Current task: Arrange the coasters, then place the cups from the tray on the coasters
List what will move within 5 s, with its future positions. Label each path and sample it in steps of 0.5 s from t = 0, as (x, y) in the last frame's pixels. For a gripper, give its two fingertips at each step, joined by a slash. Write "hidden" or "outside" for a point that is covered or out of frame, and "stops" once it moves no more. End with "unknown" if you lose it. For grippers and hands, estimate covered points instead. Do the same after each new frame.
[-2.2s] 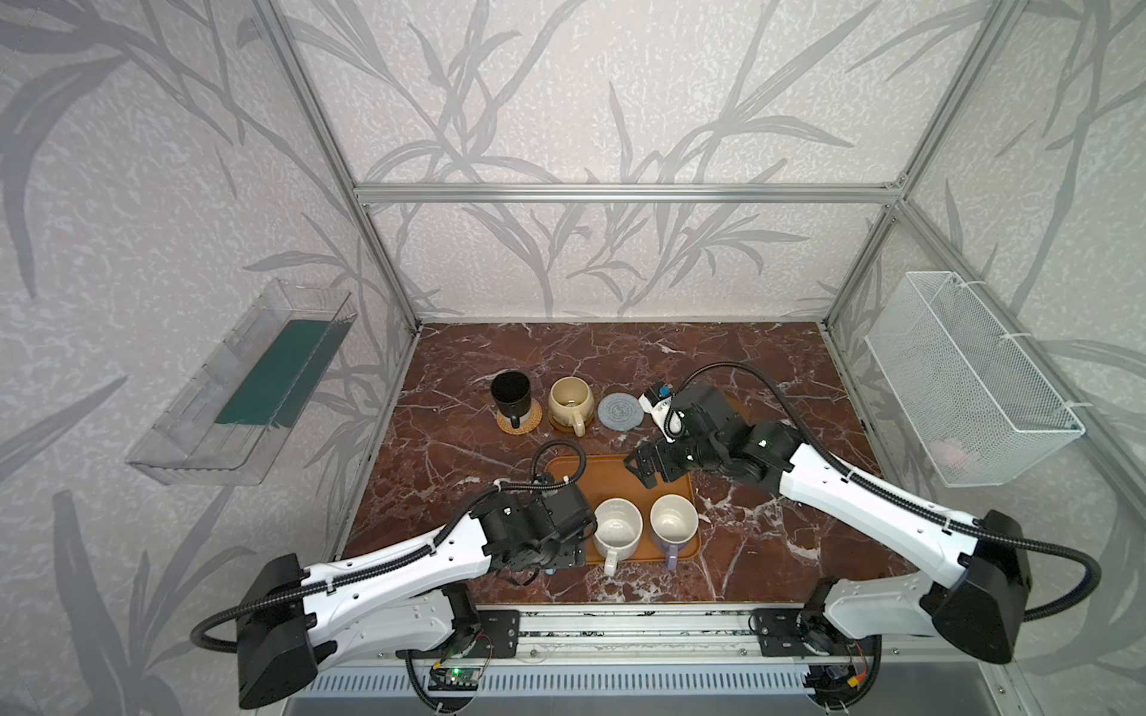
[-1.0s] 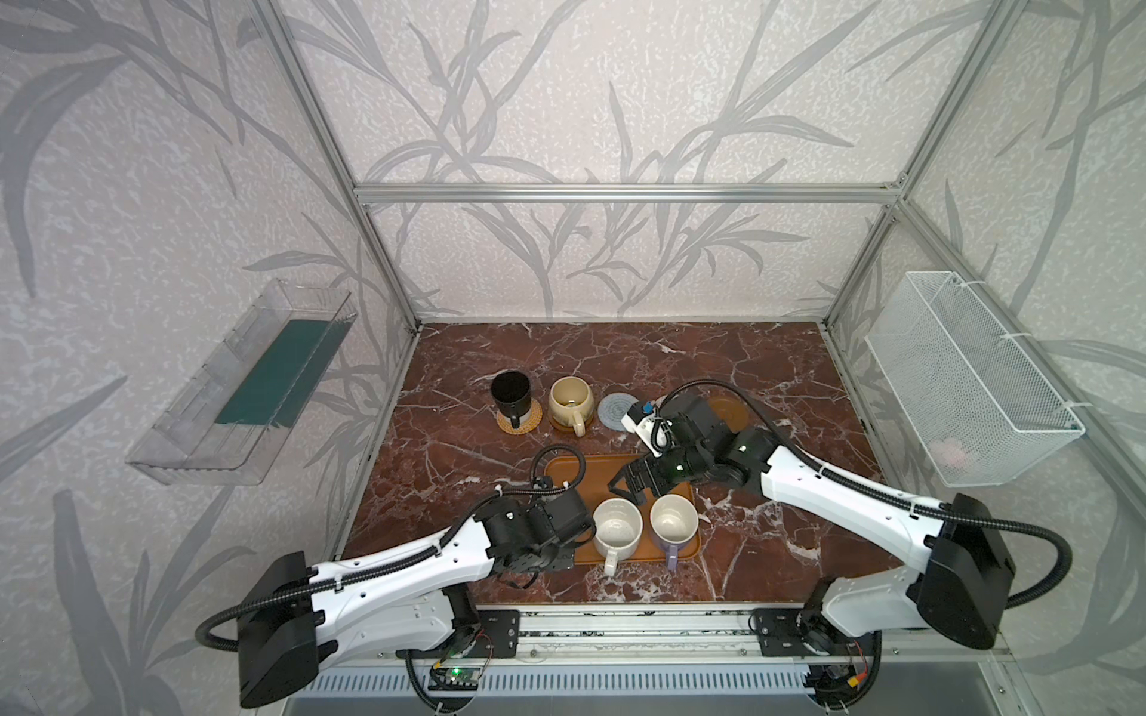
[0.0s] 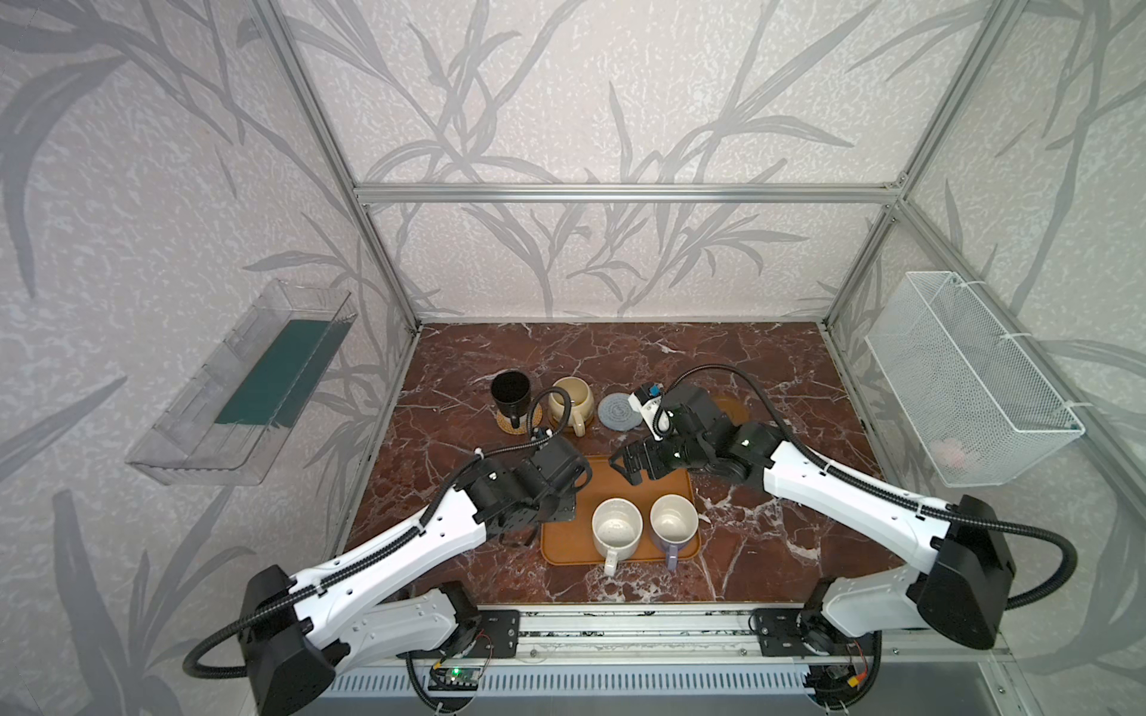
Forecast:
light blue mug: hidden (592, 411) (605, 388) (610, 380) (614, 382) (617, 386) (620, 389) stops
robot's left gripper: (554, 499)/(561, 499) (589, 452)/(595, 452) (596, 419)/(602, 419) (603, 407)/(609, 406) (608, 414)/(613, 414) (610, 410)/(615, 410) (613, 414)/(618, 414) (615, 414)/(620, 414) (616, 417)/(621, 417) stops
robot's right gripper: (610, 462)/(647, 446) (618, 439)/(658, 424) (629, 426)/(670, 416) (638, 403)/(679, 401) (639, 409)/(680, 410) (642, 420)/(683, 422) (649, 424)/(690, 427) (650, 428)/(692, 431) stops

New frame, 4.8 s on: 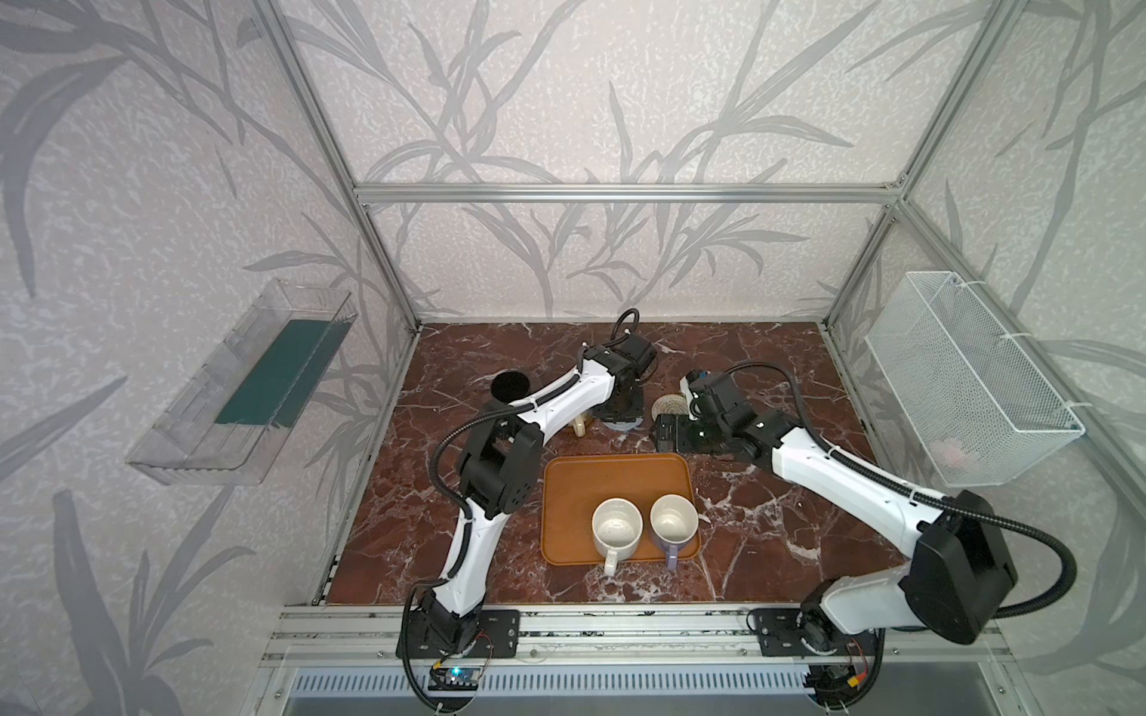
robot's left gripper: (618, 417)/(628, 417) (620, 416)/(632, 415) (617, 414)/(636, 414) (608, 413)/(639, 411) (594, 413)/(637, 411) (576, 430)/(618, 430) (566, 446)/(608, 444) (548, 466)/(589, 461) (543, 471)/(584, 464) (533, 477)/(574, 467) (523, 478)/(565, 465)
robot's right gripper: (651, 433)/(692, 436) (651, 434)/(692, 436) (652, 436)/(693, 438) (652, 438)/(693, 439) (647, 447)/(687, 439) (632, 497)/(673, 476) (622, 540)/(661, 511) (614, 560)/(648, 532) (612, 560)/(649, 535) (606, 567)/(641, 542) (606, 569)/(642, 545)

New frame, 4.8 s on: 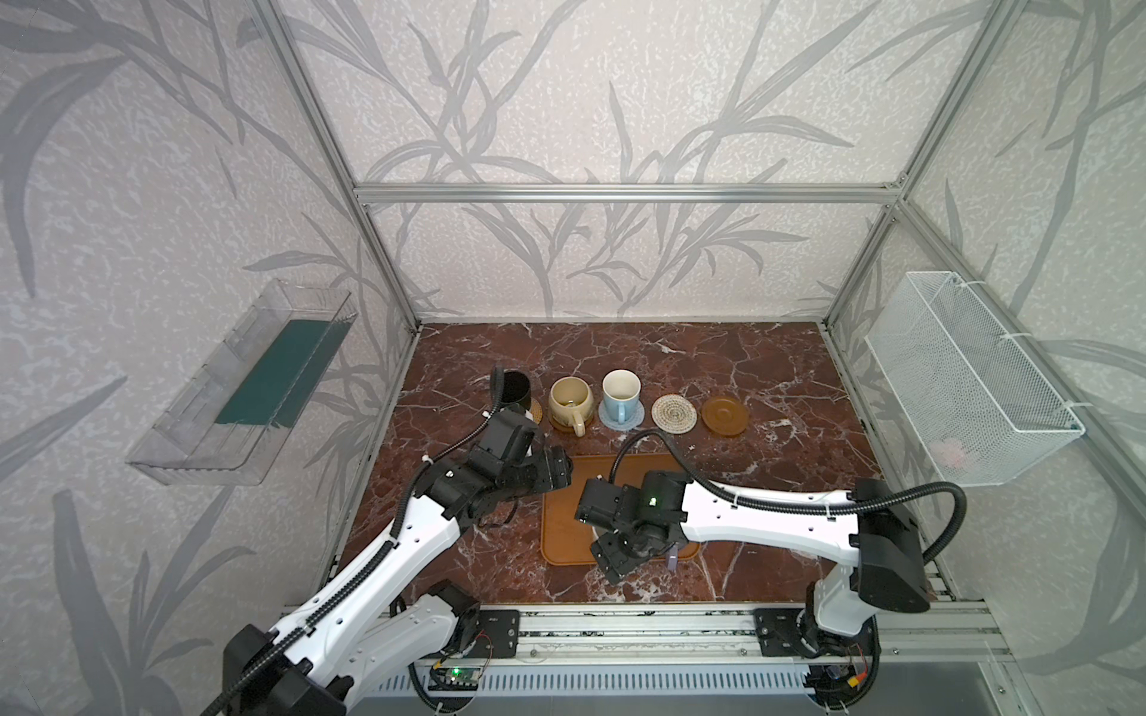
white speckled mug: (616, 530) (614, 529) (612, 528) (610, 526) (607, 523) (605, 519) (602, 514) stops
robot's left gripper: (528, 475)/(570, 464) (518, 479)/(559, 464) (522, 480)/(562, 463) (536, 492)/(570, 469) stops
robot's right gripper: (606, 570)/(641, 545) (608, 566)/(641, 544) (614, 555)/(640, 537) (618, 551)/(635, 539) (619, 549)/(627, 543) (618, 547)/(626, 542) (616, 539)/(623, 534) (616, 539)/(624, 534) (617, 547)/(626, 540) (615, 547)/(628, 537) (611, 539)/(618, 533)

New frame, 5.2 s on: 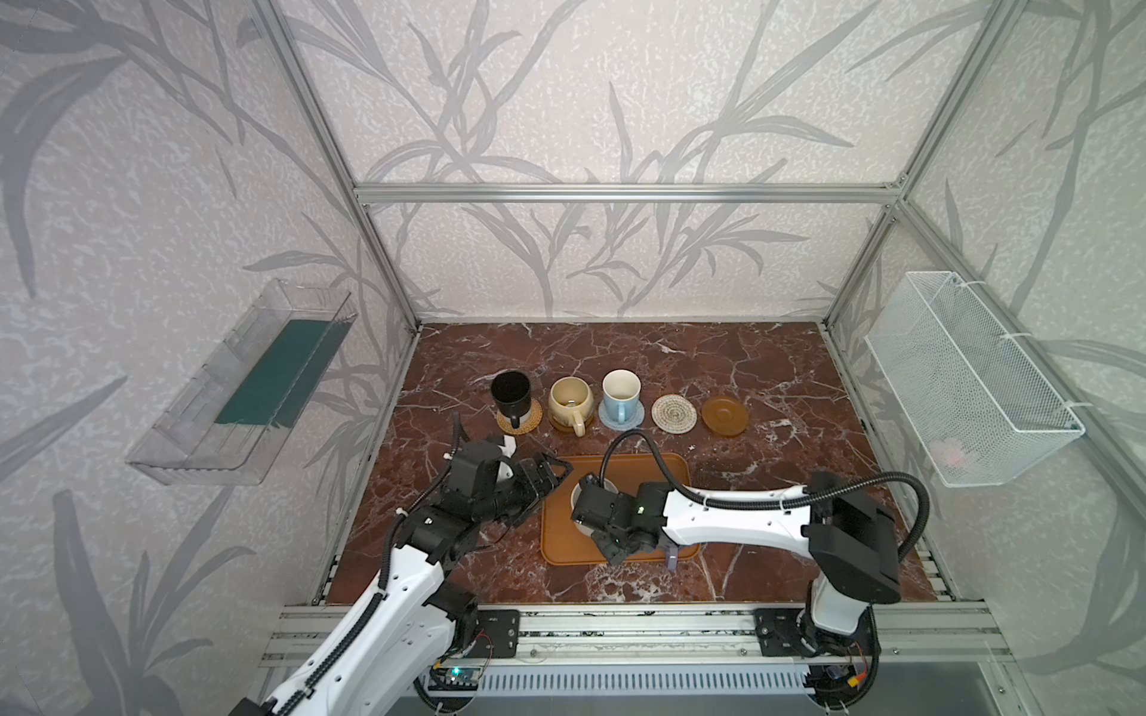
white speckled mug: (595, 508) (597, 500) (599, 494) (598, 500) (597, 506) (596, 508) (595, 506) (597, 500) (604, 477) (637, 433) (668, 402)
robot's left gripper: (543, 495)/(570, 467) (547, 484)/(572, 458) (551, 474)/(574, 449) (551, 475)/(575, 450) (547, 484)/(572, 457) (541, 495)/(566, 467) (541, 495)/(566, 467) (540, 495)/(565, 466) (541, 488)/(566, 461) (556, 451)/(579, 429) (581, 418)/(608, 401)
robot's right gripper: (611, 539)/(618, 533) (614, 530)/(621, 524) (618, 521)/(626, 515) (618, 525)/(625, 519) (614, 534)/(621, 528) (609, 541)/(624, 527) (611, 529)/(620, 521) (614, 526)/(621, 519) (620, 502)/(627, 496) (639, 463)/(647, 458) (677, 427)/(685, 425)

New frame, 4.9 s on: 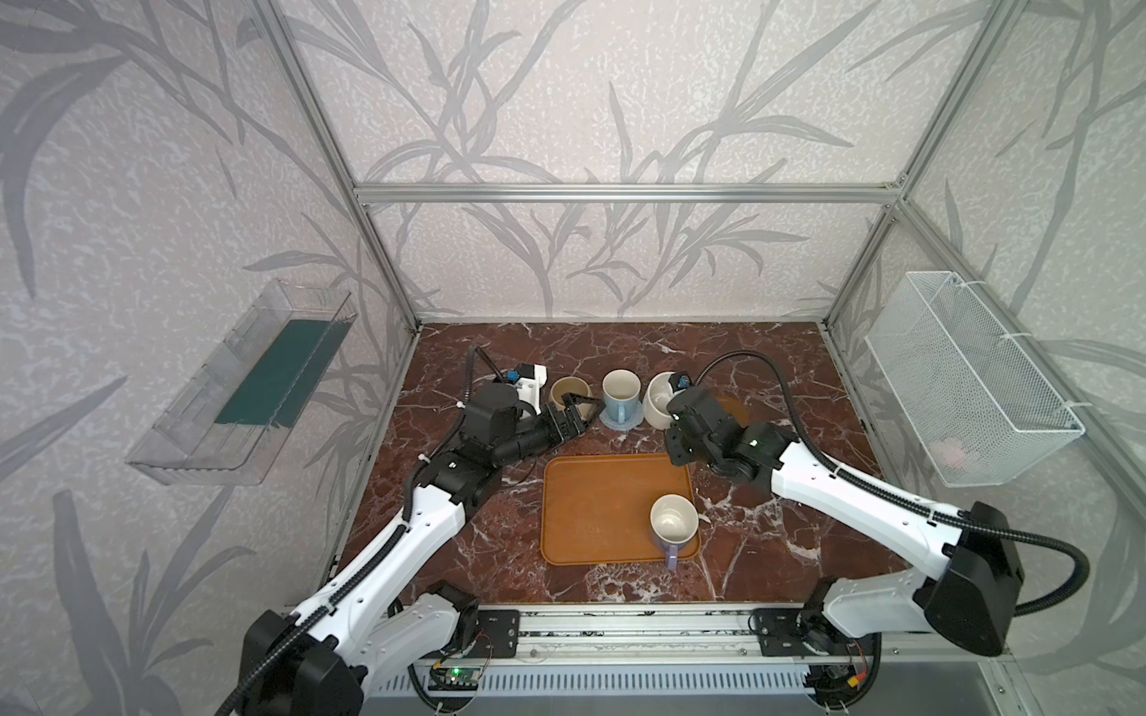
robot's left gripper: (578, 422)/(604, 405) (598, 408)/(628, 391) (613, 398)/(645, 381) (619, 396)/(651, 378) (620, 398)/(652, 379) (620, 398)/(652, 378) (620, 399)/(652, 379) (620, 403)/(651, 383) (621, 403)/(652, 383) (616, 404)/(647, 383) (599, 415)/(632, 394)
robot's right gripper: (673, 430)/(682, 427) (687, 414)/(695, 413) (684, 407)/(693, 407) (678, 406)/(686, 406) (676, 414)/(684, 414) (675, 416)/(683, 416) (677, 422)/(685, 422) (674, 422)/(685, 423) (665, 422)/(688, 423) (672, 405)/(702, 404) (693, 423)/(741, 410)

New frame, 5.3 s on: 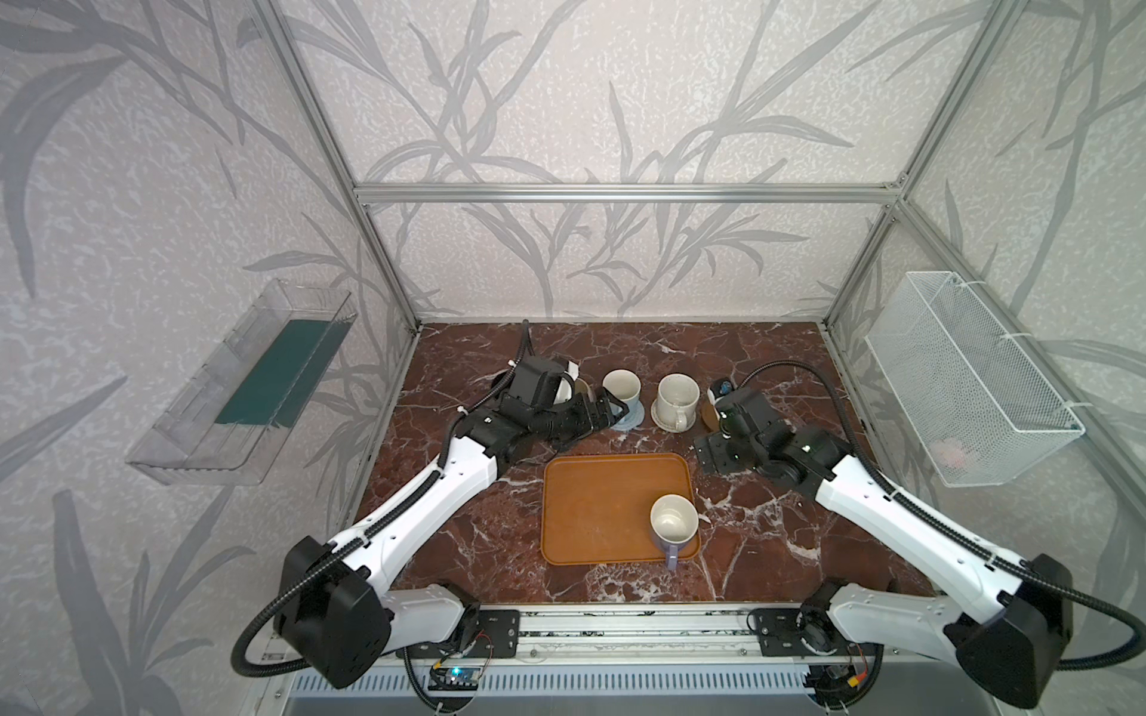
robot's left gripper: (592, 429)/(627, 410) (576, 466)/(614, 448) (570, 483)/(609, 464) (570, 500)/(608, 480) stops
robot's right gripper: (697, 447)/(744, 433) (677, 522)/(724, 499) (678, 554)/(726, 536) (665, 565)/(709, 546) (665, 569)/(701, 553) (671, 566)/(694, 556) (675, 565)/(690, 558) (671, 563)/(690, 554) (673, 558)/(685, 552) stops

